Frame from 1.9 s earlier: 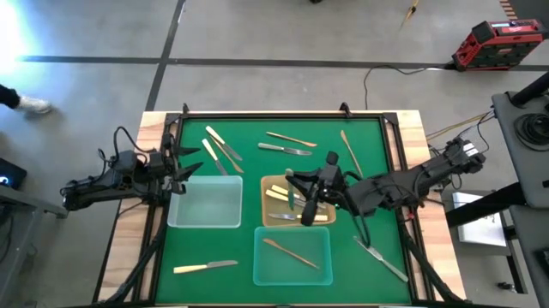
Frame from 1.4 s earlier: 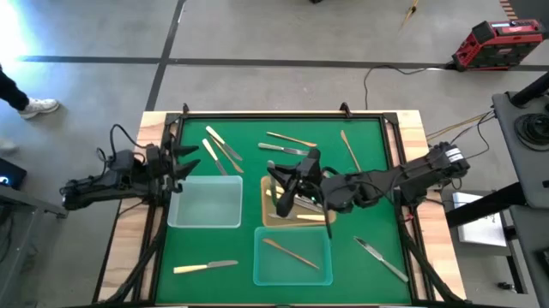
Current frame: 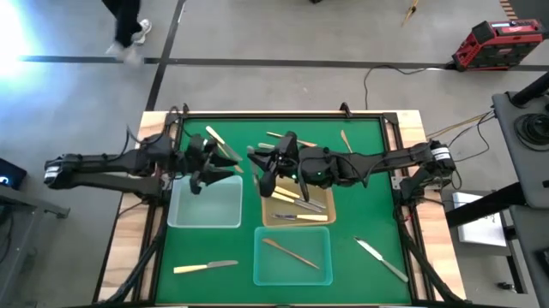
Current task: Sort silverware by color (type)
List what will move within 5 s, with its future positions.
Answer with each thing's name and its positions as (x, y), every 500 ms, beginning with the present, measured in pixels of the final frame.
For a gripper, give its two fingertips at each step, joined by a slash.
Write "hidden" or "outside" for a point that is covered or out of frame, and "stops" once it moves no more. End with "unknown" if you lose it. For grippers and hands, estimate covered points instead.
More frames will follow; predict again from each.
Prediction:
green-handled knife: (254, 170) (247, 173) (244, 175) (234, 179) (213, 183) (189, 192) (194, 203) (206, 207) (210, 216) (216, 191) (215, 183)
clear pale plastic bin: (205, 202) (205, 202) (205, 202) (205, 202) (205, 202) (205, 202) (205, 202) (205, 202) (202, 214) stops
robot's left gripper: (238, 164)/(235, 173) (251, 165)/(248, 175) (251, 172)/(250, 177) (248, 175)/(247, 176) (217, 172)/(217, 173) (198, 190)/(198, 190) (208, 200)/(209, 202) (216, 203)/(217, 205) (218, 214)/(218, 215) (226, 199)/(226, 201) (210, 197)/(214, 203)
robot's right gripper: (250, 153)/(250, 152) (243, 153)/(244, 153) (239, 157)/(240, 156) (237, 162)/(238, 159) (243, 168)/(249, 156) (254, 170)/(260, 159) (261, 172)/(266, 162) (269, 175)/(274, 165) (278, 174)/(283, 163) stops

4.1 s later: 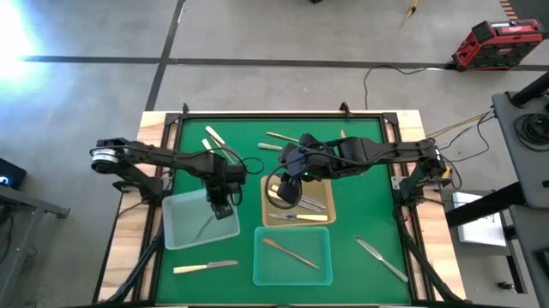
green-handled knife: (211, 217) (217, 185) (214, 185) (214, 203) (212, 210) (209, 215) stops
robot's left gripper: (221, 210)/(222, 212) (222, 193)/(223, 195) (207, 200)/(211, 207) (202, 199)/(207, 208) (198, 191)/(204, 200) (218, 178)/(222, 188) (214, 166)/(217, 175) (220, 158)/(217, 166) (214, 158)/(209, 165) (214, 150)/(209, 156) (212, 151)/(209, 156)

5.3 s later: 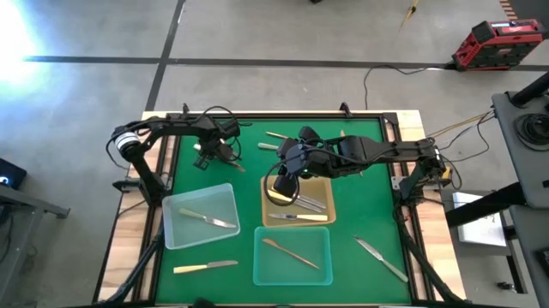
yellow-handled knife: (214, 155) (217, 152) (229, 159) (249, 170) (283, 191) (295, 204) (295, 206) stops
robot's left gripper: (211, 153)/(210, 154) (209, 151)/(209, 152) (219, 156)/(219, 157) (266, 172)/(266, 173) (282, 189)/(282, 192) (280, 187)/(279, 191) (245, 158)/(245, 162) (226, 145)/(227, 148) stops
robot's right gripper: (275, 164)/(280, 153) (275, 164)/(280, 153) (275, 164)/(280, 153) (289, 163)/(294, 152) (298, 153)/(304, 142) (304, 150)/(310, 140) (311, 152)/(317, 141) stops

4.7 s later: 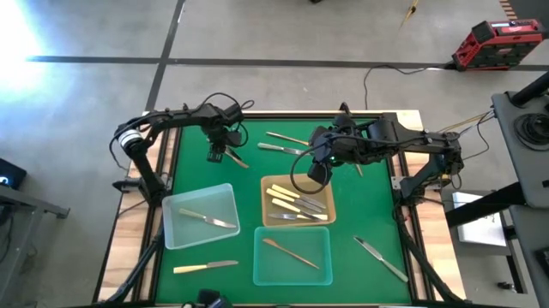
copper butter knife: (228, 154) (228, 153) (229, 154) (238, 149) (272, 152) (288, 193) (289, 229) (292, 258) (297, 272) stops
robot's left gripper: (223, 146)/(222, 149) (223, 148)/(222, 151) (224, 153)/(224, 154) (232, 152)/(232, 152) (265, 157)/(265, 157) (281, 194)/(281, 194) (278, 247)/(278, 247) (284, 254)/(284, 256) (279, 252)/(280, 256) (225, 260)/(225, 264) (207, 272)/(209, 280)

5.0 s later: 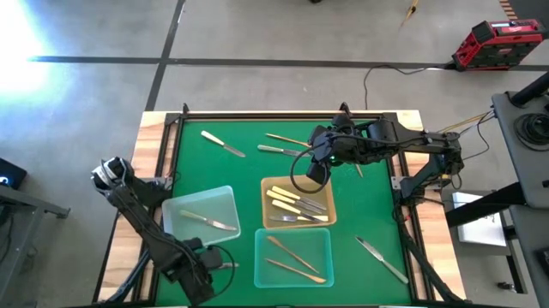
yellow-handled knife: (207, 269) (207, 269) (207, 269) (207, 268) (210, 271) (216, 266) (238, 242) (279, 213) (296, 201) stops
robot's left gripper: (207, 272)/(209, 280) (196, 265)/(199, 274) (193, 266)/(196, 275) (194, 271)/(195, 272) (198, 281)/(198, 283) (200, 278)/(200, 280) (221, 244)/(222, 246) (274, 202)/(274, 204) (285, 198)/(286, 202) (280, 186)/(282, 193) (252, 166)/(253, 174)

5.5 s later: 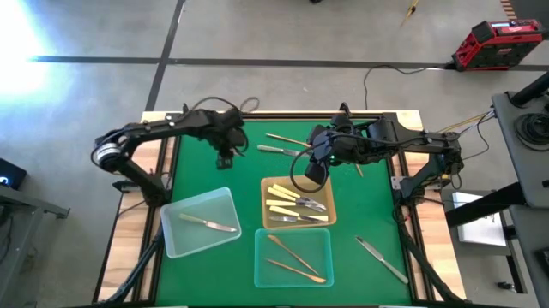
yellow-handled knife: (223, 144) (223, 144) (223, 144) (225, 139) (227, 136) (231, 136) (249, 136) (281, 155) (288, 170) (294, 186) (299, 198)
robot's left gripper: (233, 148)/(233, 155) (219, 134)/(220, 140) (216, 135)/(217, 140) (217, 139)/(218, 143) (219, 142)/(219, 144) (222, 140)/(223, 142) (239, 139)/(240, 141) (274, 164)/(274, 166) (284, 192)/(284, 194) (282, 195)/(284, 198) (270, 184)/(272, 187)

